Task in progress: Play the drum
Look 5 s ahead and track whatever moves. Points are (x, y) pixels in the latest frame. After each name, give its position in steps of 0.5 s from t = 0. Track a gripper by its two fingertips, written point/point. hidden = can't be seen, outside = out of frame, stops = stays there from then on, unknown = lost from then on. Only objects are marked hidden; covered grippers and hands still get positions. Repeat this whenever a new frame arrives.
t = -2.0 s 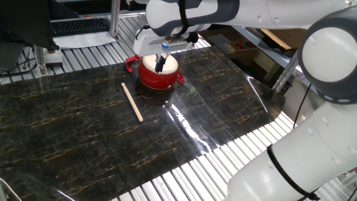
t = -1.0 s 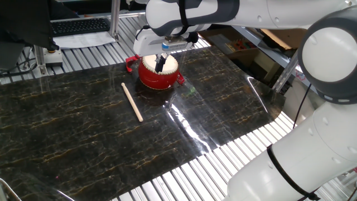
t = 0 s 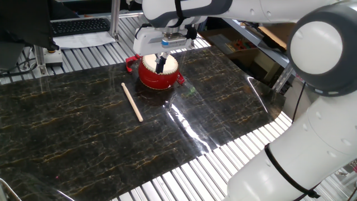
gripper: (159, 73)/(159, 73) (157, 74)/(157, 74) (151, 74)/(151, 74) (150, 76)/(150, 76) (150, 80)/(150, 80) (150, 84)/(150, 84) (148, 92)/(148, 92) (148, 92)/(148, 92) (149, 89)/(149, 89) (149, 89)/(149, 89) (145, 93)/(145, 93)

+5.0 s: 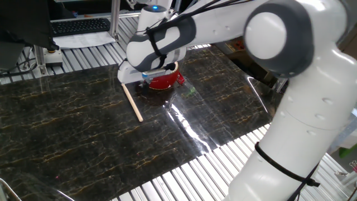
gripper: (144, 94)/(144, 94) (139, 93)/(139, 93) (138, 97)/(138, 97) (138, 99)/(138, 99) (138, 99)/(138, 99) (135, 105)/(135, 105) (135, 108)/(135, 108) stops

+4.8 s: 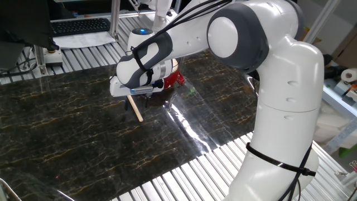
gripper: (136, 108)/(136, 108) (145, 107)/(126, 110) (144, 107)/(125, 111) (143, 108)/(125, 112) (145, 108)/(126, 111) (145, 108)/(126, 111) (145, 108)/(126, 111) (145, 108)/(126, 111) (145, 108)/(126, 111) (137, 109)/(135, 109) (136, 104)/(135, 104)

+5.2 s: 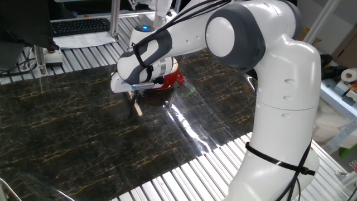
wooden drumstick: (132, 96) (132, 86) (133, 78) (135, 71) (137, 69) (142, 63) (147, 57) (151, 54) (151, 56) (141, 60) (139, 62)
gripper: (136, 104)/(134, 104) (136, 96)/(134, 96) (137, 83)/(135, 83) (139, 78)/(137, 78) (142, 75)/(140, 76) (145, 74)/(143, 74) (152, 64)/(150, 64) (159, 60)/(158, 60) (153, 64)/(152, 64) (144, 69)/(142, 69) (143, 70)/(142, 70)

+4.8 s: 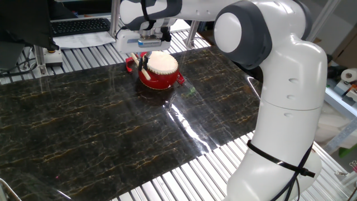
wooden drumstick: (138, 63) (139, 60) (141, 58) (145, 52) (151, 49) (154, 48) (154, 46) (154, 46) (159, 48) (158, 50) (158, 51)
gripper: (144, 70)/(142, 70) (143, 69)/(141, 69) (146, 65)/(144, 66) (148, 64)/(146, 64) (154, 55)/(153, 55) (159, 55)/(157, 56) (159, 55)/(157, 55) (158, 55)/(157, 55) (164, 56)/(162, 56) (162, 58)/(161, 58) (162, 58)/(161, 58)

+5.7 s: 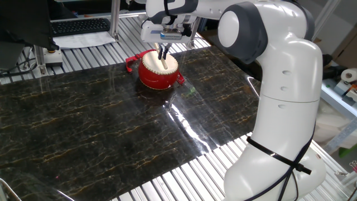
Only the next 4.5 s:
wooden drumstick: (159, 51) (159, 51) (159, 51) (159, 52) (156, 58) stops
gripper: (162, 59)/(161, 59) (162, 59)/(161, 59) (162, 59)/(161, 59) (162, 59)/(161, 59) (162, 59)/(161, 59) (170, 59)/(152, 58) (166, 56)/(148, 55) (161, 53)/(143, 54) stops

